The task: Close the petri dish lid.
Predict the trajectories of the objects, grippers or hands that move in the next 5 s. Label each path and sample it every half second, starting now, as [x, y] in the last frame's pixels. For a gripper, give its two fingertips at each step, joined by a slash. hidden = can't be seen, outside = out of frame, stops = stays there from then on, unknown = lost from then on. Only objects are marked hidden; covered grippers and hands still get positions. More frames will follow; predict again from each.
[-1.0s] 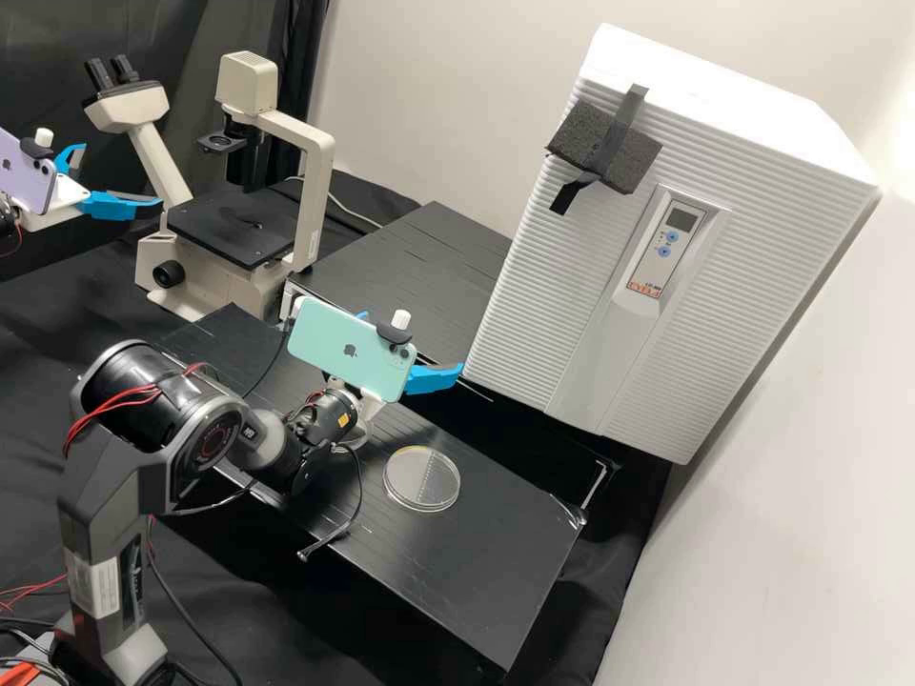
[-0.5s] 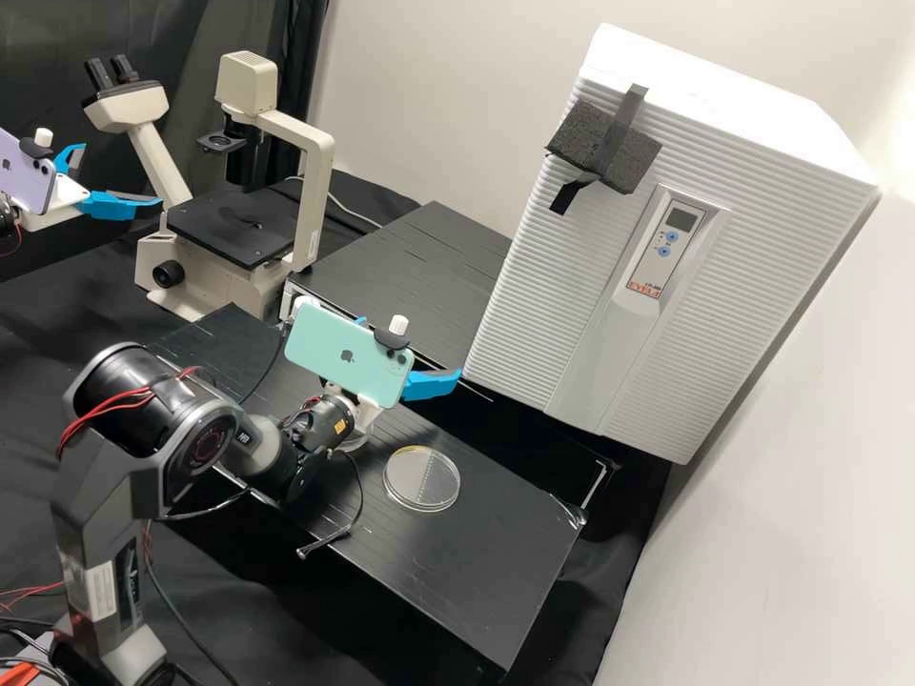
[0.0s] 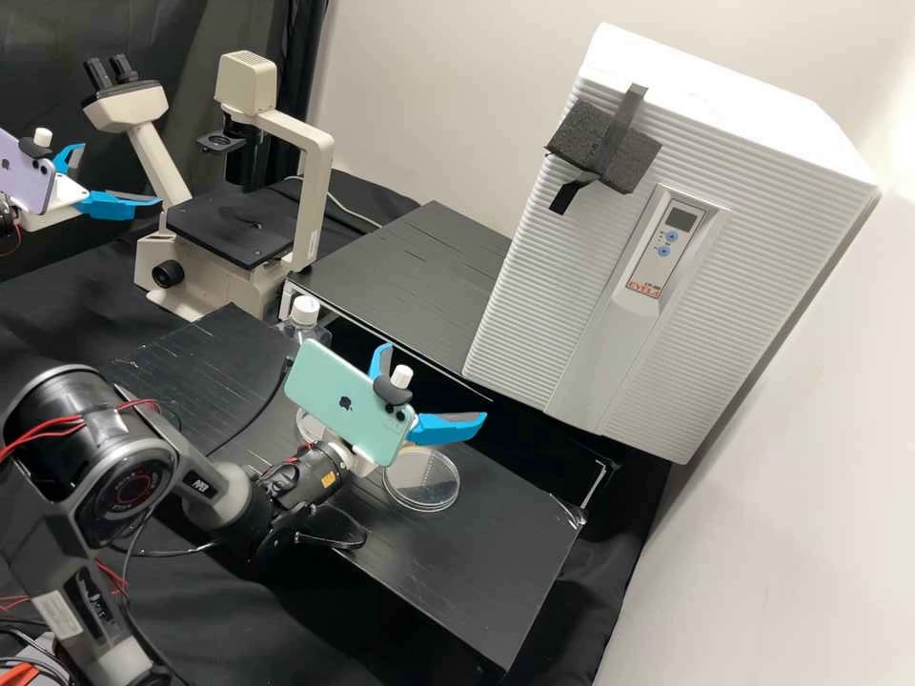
clear petri dish lid: [422, 477] [422, 477] [422, 477] [422, 477] [422, 477] [426, 478] [431, 480] [427, 471] [409, 443] [376, 398] [348, 399]
robot's right gripper: [478, 423]/[391, 354] [489, 494]/[409, 415] [471, 511]/[391, 432] [469, 523]/[388, 444] [461, 507]/[403, 451] [461, 510]/[403, 453] [462, 509]/[404, 452] [462, 509]/[405, 450] [447, 462]/[384, 404] [413, 410]/[340, 361] [390, 411]/[316, 370]

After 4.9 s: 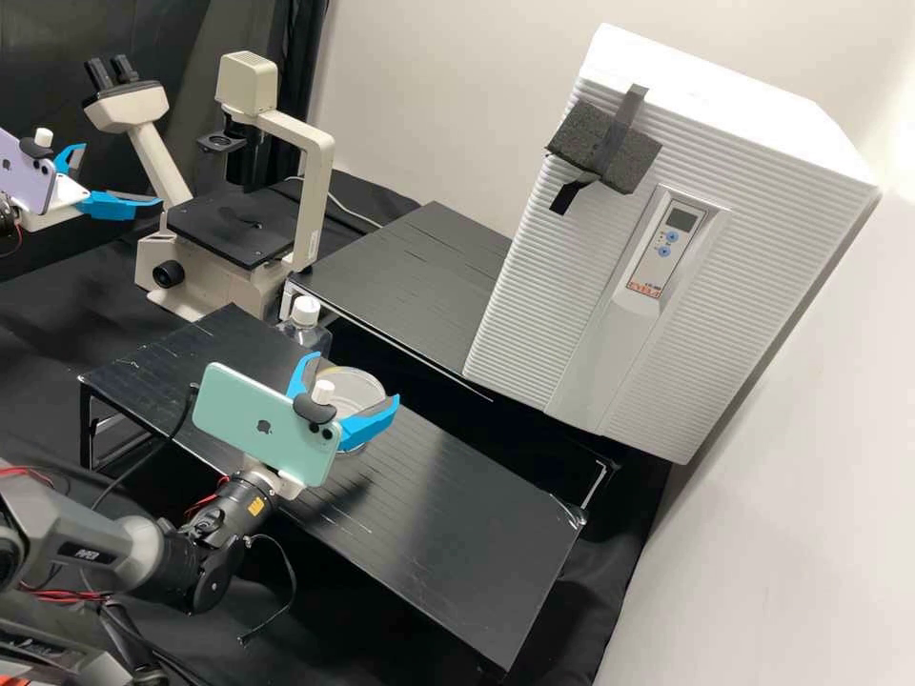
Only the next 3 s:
clear petri dish lid: [349, 397] [346, 405] [348, 412] [347, 413] [331, 409] [338, 418] [343, 421]
robot's right gripper: [389, 407]/[315, 366] [380, 411]/[307, 374] [388, 419]/[317, 380] [392, 422]/[320, 383] [379, 419]/[307, 381] [380, 425]/[308, 387] [397, 438]/[298, 387]

